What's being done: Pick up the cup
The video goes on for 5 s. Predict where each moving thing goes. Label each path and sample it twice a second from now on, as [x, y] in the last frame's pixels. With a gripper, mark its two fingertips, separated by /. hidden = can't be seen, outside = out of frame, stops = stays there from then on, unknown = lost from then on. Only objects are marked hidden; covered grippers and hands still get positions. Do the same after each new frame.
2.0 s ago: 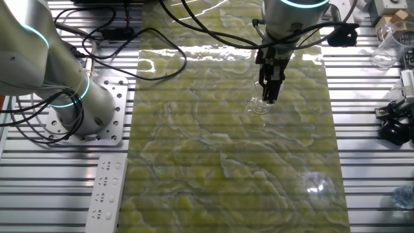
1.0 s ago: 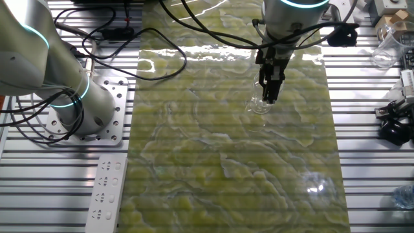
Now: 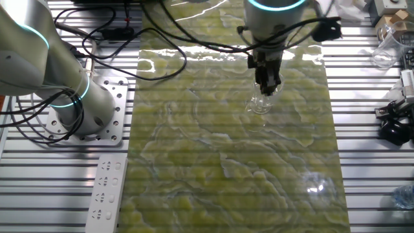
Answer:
gripper: [261, 76]/[265, 93] [264, 84]/[265, 85] [265, 83]/[265, 83] [266, 79]/[266, 79] [267, 74]/[268, 77] [266, 65]/[271, 84] [273, 57]/[282, 89] [277, 61]/[286, 93] [279, 65]/[289, 96] [279, 65]/[289, 97] [276, 67]/[286, 99]

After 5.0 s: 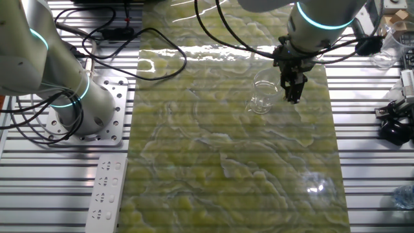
gripper: [276, 67]/[286, 99] [273, 68]/[283, 99] [268, 70]/[278, 101] [266, 71]/[276, 102] [266, 73]/[276, 100] [266, 74]/[275, 100] [266, 74]/[275, 100] [266, 74]/[275, 100] [266, 74]/[275, 100] [268, 68]/[277, 95] [268, 68]/[278, 95]

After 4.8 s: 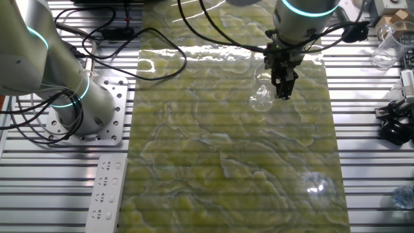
clear glass cup: [267, 87] [265, 84] [263, 78] [262, 68] [260, 66] [259, 64] [261, 64] [261, 64] [261, 64] [258, 60] [252, 54]
gripper: [268, 69]/[278, 96] [267, 65]/[277, 93] [267, 59]/[276, 87] [267, 49]/[276, 78] [266, 45]/[275, 75] [265, 45]/[273, 75] [265, 45]/[274, 75] [264, 45]/[276, 74] [264, 45]/[277, 74] [262, 42]/[275, 72] [254, 32]/[267, 63]

